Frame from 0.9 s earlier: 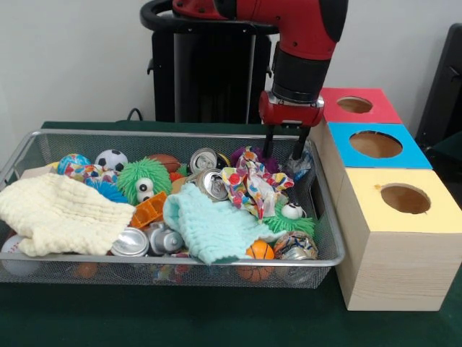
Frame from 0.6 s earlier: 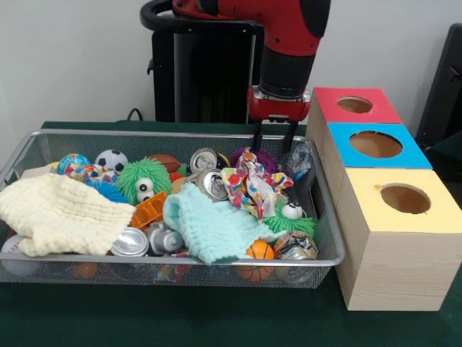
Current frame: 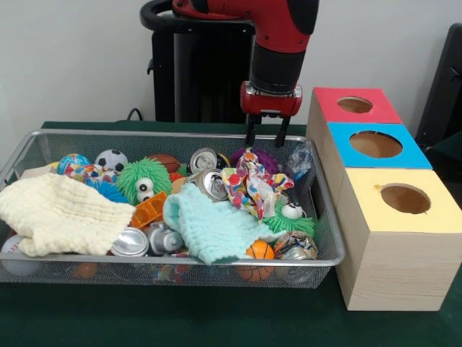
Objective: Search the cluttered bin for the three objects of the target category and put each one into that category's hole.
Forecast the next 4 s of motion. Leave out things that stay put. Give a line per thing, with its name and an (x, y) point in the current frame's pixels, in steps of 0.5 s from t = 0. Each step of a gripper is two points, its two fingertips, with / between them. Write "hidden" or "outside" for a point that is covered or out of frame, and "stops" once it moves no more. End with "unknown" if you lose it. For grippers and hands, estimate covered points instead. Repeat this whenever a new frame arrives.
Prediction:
gripper: (273, 145)/(251, 144) (273, 145)/(252, 144) (275, 146)/(253, 146) (275, 148)/(254, 147) (275, 151)/(254, 150) (273, 157)/(252, 156) (272, 168)/(251, 167) (262, 172)/(261, 172) (261, 172)/(261, 172)

